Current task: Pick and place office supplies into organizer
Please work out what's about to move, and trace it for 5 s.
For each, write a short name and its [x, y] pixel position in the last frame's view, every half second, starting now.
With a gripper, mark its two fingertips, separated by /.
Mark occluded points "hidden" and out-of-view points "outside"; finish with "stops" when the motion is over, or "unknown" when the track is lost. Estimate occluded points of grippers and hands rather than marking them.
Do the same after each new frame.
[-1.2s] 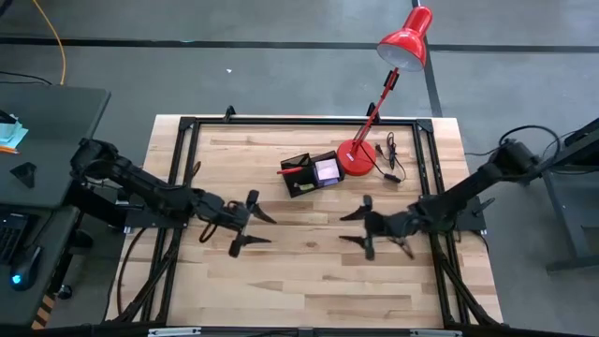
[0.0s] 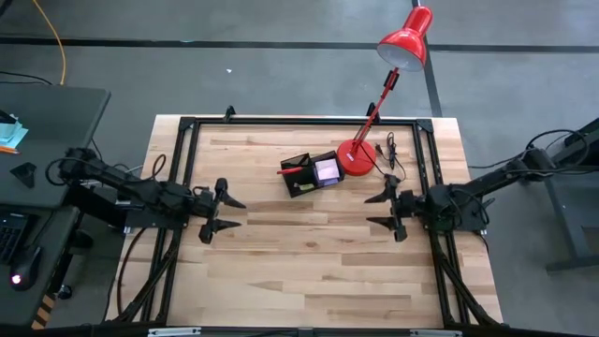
robot's left gripper: [246, 209]/[242, 224] [239, 201]/[235, 217] [234, 198]/[231, 213] stops
robot's right gripper: [365, 219]/[363, 203] [372, 214]/[369, 198] [380, 211]/[377, 196] [380, 212]/[377, 197] [377, 206]/[377, 192] stops

